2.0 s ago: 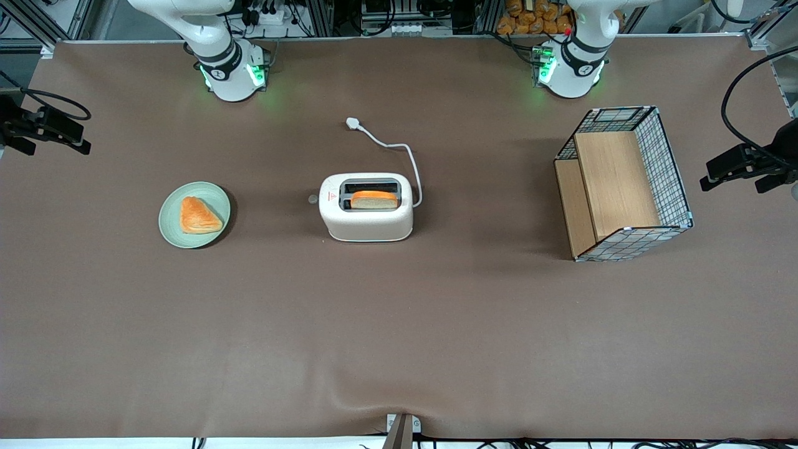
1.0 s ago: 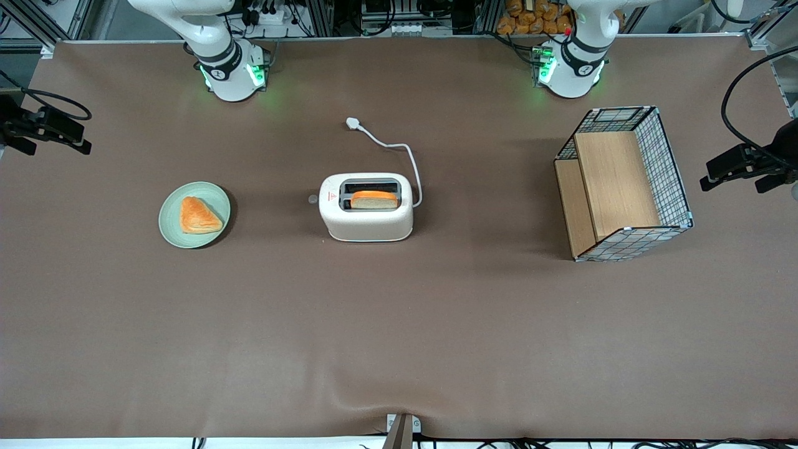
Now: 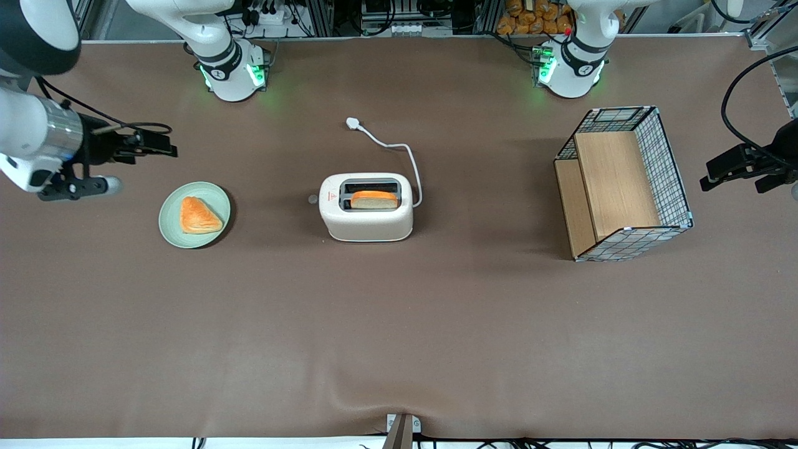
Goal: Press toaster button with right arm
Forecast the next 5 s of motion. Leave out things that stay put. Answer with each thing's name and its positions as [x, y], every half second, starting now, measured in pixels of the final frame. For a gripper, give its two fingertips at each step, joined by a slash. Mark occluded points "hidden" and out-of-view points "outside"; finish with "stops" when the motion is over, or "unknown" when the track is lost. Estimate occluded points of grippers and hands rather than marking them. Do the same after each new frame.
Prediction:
gripper: [137, 159]/[175, 152] [176, 163]/[209, 156] [225, 167]/[248, 161] [291, 171]/[299, 169] [306, 190]/[306, 190] [309, 194]/[310, 194] [311, 196]/[311, 196] [313, 200]/[313, 200] stops

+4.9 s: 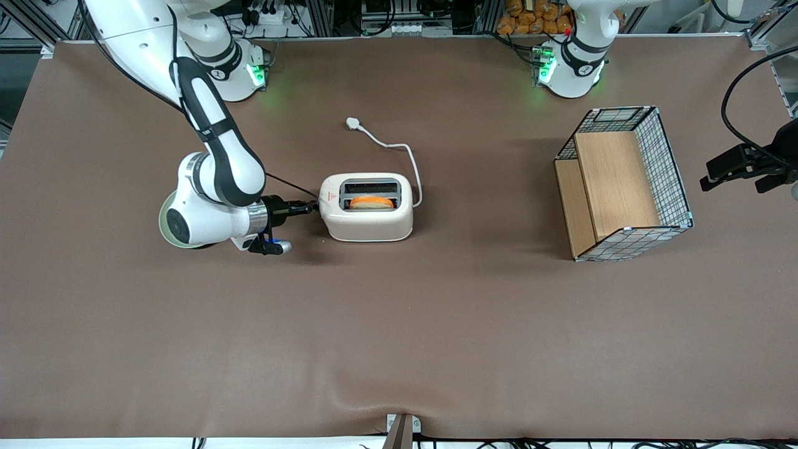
gripper: [316, 204]/[316, 204] [316, 204]/[316, 204] [313, 205]/[313, 205] [272, 220]/[284, 219] [206, 240]/[237, 237] [133, 231]/[168, 229] [101, 210]/[140, 207] [81, 182]/[125, 180] [47, 164]/[96, 163] [32, 148]/[83, 151] [33, 149]/[83, 154]

